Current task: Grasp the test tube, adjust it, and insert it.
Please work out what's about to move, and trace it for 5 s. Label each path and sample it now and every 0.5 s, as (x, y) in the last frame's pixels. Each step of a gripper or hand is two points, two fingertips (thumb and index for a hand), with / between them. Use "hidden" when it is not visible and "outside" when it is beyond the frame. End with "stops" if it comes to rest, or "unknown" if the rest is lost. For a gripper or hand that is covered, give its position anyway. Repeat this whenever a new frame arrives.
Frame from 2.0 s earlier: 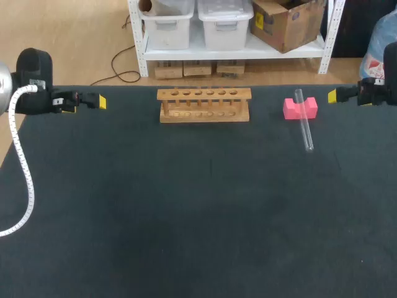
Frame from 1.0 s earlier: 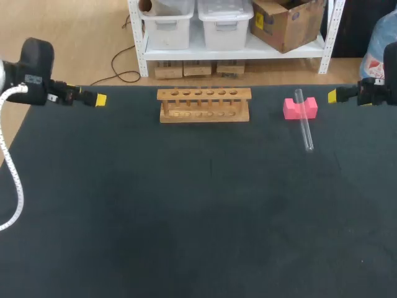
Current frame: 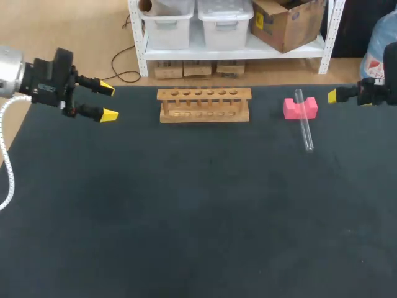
robot's left gripper: (114, 93)/(116, 115) (125, 97)/(125, 118) stops
robot's right gripper: (330, 98)/(358, 101) (330, 98)/(358, 101) (328, 102)/(359, 99) (320, 94)/(354, 86) (304, 108)/(337, 100) (295, 117)/(327, 111) (293, 121)/(324, 114) (290, 124)/(320, 118) stops

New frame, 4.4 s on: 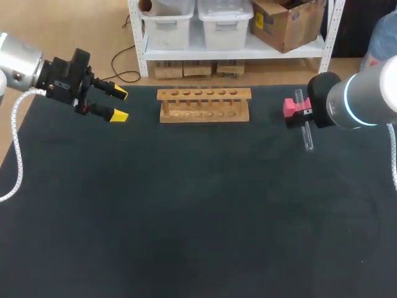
clear glass test tube: (304, 120) (304, 120) (304, 120) (304, 120) (304, 120) (304, 120) (303, 120) (300, 118) (293, 113) (287, 107) (263, 105)
robot's right gripper: (290, 123)/(321, 116) (290, 122)/(321, 115) (289, 124)/(321, 119) (289, 125)/(320, 120) (290, 125)/(317, 121) (292, 125)/(311, 122) (295, 124)/(306, 123) (299, 124)/(306, 123) (301, 118)/(308, 117) (287, 110)/(295, 109) (251, 109)/(258, 108)

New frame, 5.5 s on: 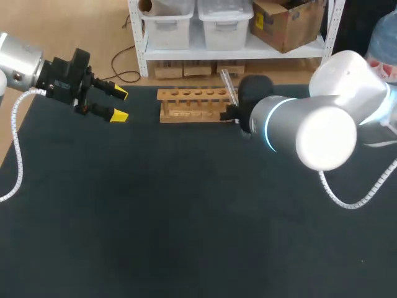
clear glass test tube: (235, 104) (228, 105) (226, 107) (223, 109) (224, 108) (224, 105) (234, 98) (243, 97) (243, 104) (241, 106) (241, 106)
robot's right gripper: (231, 108)/(238, 107) (222, 108)/(230, 107) (222, 112)/(229, 111) (219, 116)/(226, 115) (219, 116)/(225, 115) (219, 114)/(226, 113) (229, 103)/(236, 102) (241, 103)/(249, 102) (240, 113)/(248, 112) (238, 115)/(246, 114) (238, 117)/(246, 116)

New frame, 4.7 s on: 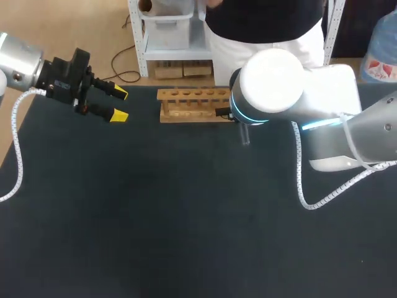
clear glass test tube: (241, 106) (241, 107) (241, 107) (241, 106) (244, 100) (247, 96) (250, 97) (250, 97) (250, 97) stops
human hand: outside outside outside outside outside outside outside (238, 43)/(229, 68) (248, 103)/(242, 131) (250, 97)/(249, 120) (241, 53)/(240, 72)
robot's right gripper: (238, 116)/(245, 115) (238, 117)/(245, 116) (237, 118)/(245, 117) (236, 117)/(244, 116) (240, 111)/(248, 110) (244, 104)/(252, 104) stops

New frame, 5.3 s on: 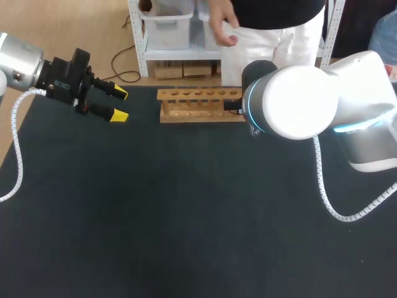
clear glass test tube: (252, 100) (252, 100) (249, 99) (237, 103) (232, 105) (231, 106) (231, 107) (230, 106) (228, 103) (234, 98) (238, 98)
robot's right gripper: (246, 105)/(254, 105) (246, 105)/(254, 105) (243, 103)/(251, 103) (229, 106)/(237, 106) (227, 109)/(235, 109) (224, 112)/(232, 113) (224, 116)/(232, 116) (223, 116)/(231, 116) (221, 112)/(229, 112) (227, 108)/(235, 109) (233, 106)/(241, 107)

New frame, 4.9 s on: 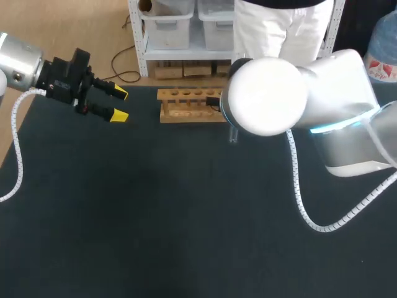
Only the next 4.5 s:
clear glass test tube: (238, 97) (239, 99) (239, 99) (239, 99) (239, 100) (239, 101) (239, 101) (229, 106) (226, 107) (225, 106)
human hand: outside outside outside outside (241, 104)/(238, 136) (237, 95)/(225, 131) outside outside outside outside
robot's right gripper: (232, 106)/(240, 107) (234, 107)/(242, 107) (233, 107)/(242, 108) (233, 107)/(242, 108) (234, 107)/(242, 108) (233, 107)/(242, 107) (233, 107)/(242, 108) (224, 109)/(233, 109) (219, 112)/(227, 111) (221, 111)/(229, 111)

